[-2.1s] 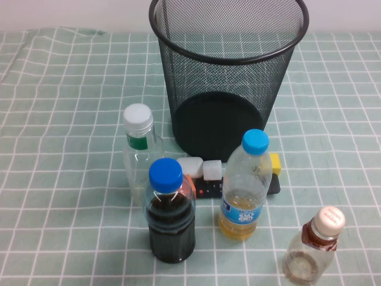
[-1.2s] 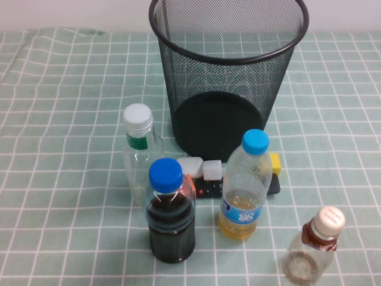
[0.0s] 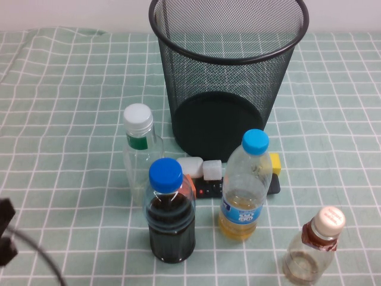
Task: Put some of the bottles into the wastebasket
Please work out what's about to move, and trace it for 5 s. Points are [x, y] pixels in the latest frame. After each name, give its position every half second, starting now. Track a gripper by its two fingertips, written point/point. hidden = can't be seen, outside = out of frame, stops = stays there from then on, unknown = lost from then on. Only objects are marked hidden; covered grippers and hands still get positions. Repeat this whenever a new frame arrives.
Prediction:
left gripper: [8, 200]/[13, 210] [52, 129]/[54, 137] [94, 125]/[113, 137] [86, 108]/[133, 127] [101, 88]/[152, 105] [118, 89]/[163, 104] [119, 101]/[159, 111] outside outside outside outside

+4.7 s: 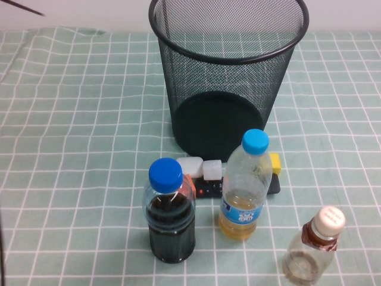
clear bottle with white cap and green label: hidden hidden [213, 79] [221, 92] [220, 100] stops
left gripper: outside outside [216, 24]/[236, 30] [212, 6]/[237, 11] outside [7, 105]/[17, 112] [20, 170]/[30, 177] [2, 210]/[13, 216] outside outside outside

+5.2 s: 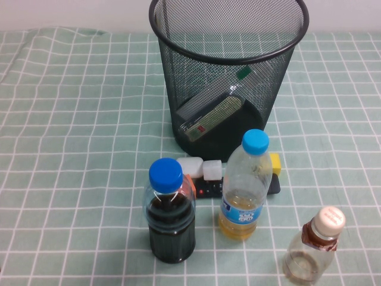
clear bottle with cream cap and brown label: [313, 247] [313, 247] [313, 247] [313, 247] [313, 247] [313, 247] [313, 246] [313, 244] [313, 245] [315, 246] [326, 228]
right gripper: outside outside outside [379, 170]/[380, 159] [347, 221]/[377, 195] [331, 237]/[370, 209] [313, 234]/[354, 211] [305, 225]/[347, 204] [298, 224]/[338, 200] [287, 222]/[322, 201] [283, 214]/[305, 200]

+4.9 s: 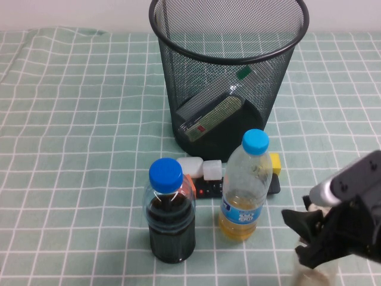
clear bottle with cream cap and brown label: [317, 253] [361, 127] [308, 34] [239, 19] [220, 40] [208, 46] [196, 52] stops

